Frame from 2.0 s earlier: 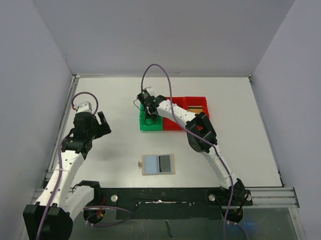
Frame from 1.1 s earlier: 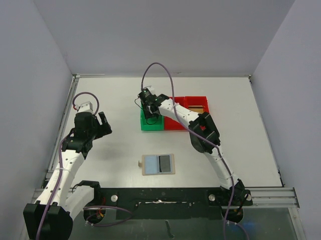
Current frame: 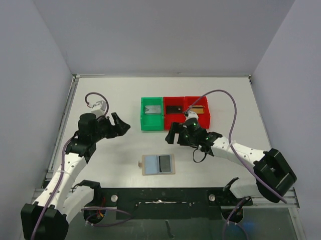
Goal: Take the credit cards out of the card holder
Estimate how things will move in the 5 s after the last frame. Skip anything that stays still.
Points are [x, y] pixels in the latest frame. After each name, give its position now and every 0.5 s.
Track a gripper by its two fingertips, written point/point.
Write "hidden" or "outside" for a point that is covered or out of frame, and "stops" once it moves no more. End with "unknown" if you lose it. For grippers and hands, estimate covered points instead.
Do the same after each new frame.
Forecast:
black credit card: [165, 164] [165, 164] [165, 164] [165, 164] [165, 164] [164, 164] [163, 164] [162, 163] [160, 163] stops
robot's left gripper: [119, 127]/[129, 126] [147, 143]/[157, 144] [151, 150]/[160, 149] [152, 154]/[158, 152] [155, 161]/[159, 160] [157, 162]/[160, 162] [158, 163]/[159, 162] [157, 162]/[157, 162] [155, 162]/[155, 162] stops
robot's right gripper: [166, 139]/[180, 141] [178, 142]/[187, 149] [171, 150]/[181, 157] [165, 159]/[169, 160] [166, 160]/[168, 161] [167, 161]/[168, 162] [167, 161]/[168, 162] [167, 161]/[167, 162] [166, 162]/[167, 162] [160, 157]/[161, 157] [162, 160]/[163, 160]

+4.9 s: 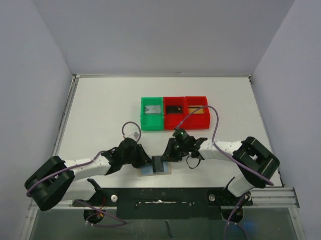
black credit card: [158, 164] [157, 164] [157, 163] [154, 163] [154, 162] [152, 161] [148, 154] [147, 147] [147, 142] [155, 141] [157, 141]
robot's left gripper: [153, 162]/[153, 162] [153, 164]/[154, 163] [154, 163]/[154, 163] [151, 161]/[151, 161] [150, 162]/[151, 161] [151, 161]/[151, 161] [147, 153]/[147, 153] [144, 143]/[144, 143] [145, 141]/[145, 141] [153, 140]/[153, 140] [155, 140]/[155, 140]
robot's right gripper: [162, 160]/[163, 160] [161, 160]/[163, 160] [162, 160]/[163, 160] [162, 159]/[163, 160] [159, 162]/[160, 162] [158, 160]/[161, 160] [161, 134]/[173, 136] [170, 133]/[184, 134] [176, 129]/[187, 132] [169, 133]/[175, 132] [162, 139]/[165, 138]

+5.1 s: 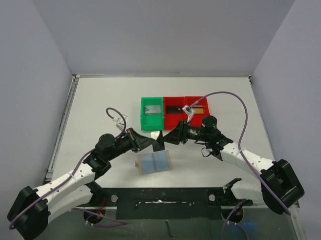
black credit card: [157, 141] [159, 142] [159, 142] [159, 142] [159, 141] [161, 138] [178, 118] hidden hidden hidden hidden
robot's left gripper: [155, 140]/[155, 140] [157, 141]/[157, 141] [156, 141]/[156, 141] [157, 140]/[157, 140] [157, 139]/[157, 139] [151, 137]/[156, 136] [128, 131]/[140, 129] [105, 131]/[116, 126] stops
robot's right gripper: [162, 139]/[165, 138] [161, 138]/[162, 138] [162, 141]/[162, 140] [163, 140]/[163, 140] [162, 139]/[162, 139] [164, 137]/[164, 137] [181, 121]/[181, 121] [178, 109]/[178, 109] [174, 109]/[174, 109] stops

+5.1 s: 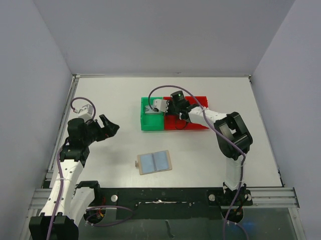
robot's left gripper: [107, 129]/[118, 126] [107, 130]/[118, 126] [108, 130]/[119, 127] [108, 130]/[119, 127] [108, 130]/[119, 127] [109, 130]/[120, 127] [110, 130]/[121, 127] [127, 132]/[136, 131] [149, 155]/[157, 155] [141, 162]/[148, 161] [138, 162]/[146, 161]
robot's right gripper: [173, 107]/[173, 107] [174, 108]/[174, 107] [174, 109]/[174, 107] [174, 110]/[175, 106] [173, 112]/[175, 104] [172, 109]/[175, 101] [177, 95]/[193, 86] [177, 126]/[190, 128] [164, 143]/[176, 147] [163, 153]/[170, 155] [161, 156]/[168, 158]

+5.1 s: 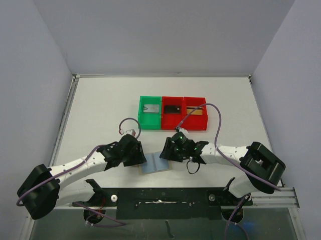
robot's right gripper: [161, 157]/[167, 159] [160, 158]/[162, 159] [156, 158]/[159, 159] [143, 157]/[147, 158] [158, 153]/[166, 154] [162, 159]/[169, 160] [163, 158]/[164, 159] [158, 158]/[160, 158] [145, 160]/[150, 160] [155, 154]/[162, 154] [160, 159]/[168, 159]

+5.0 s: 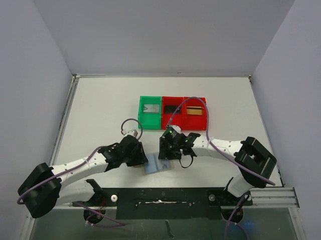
robot's right gripper: [160, 158]/[167, 159] [159, 160]/[168, 160] [162, 160]/[165, 160] [162, 158]/[163, 158] [157, 158]/[158, 158] [148, 159]/[152, 159] [155, 156]/[161, 157] [154, 160]/[159, 161] [155, 161]/[158, 161] [156, 161]/[158, 161] [160, 162]/[160, 162]

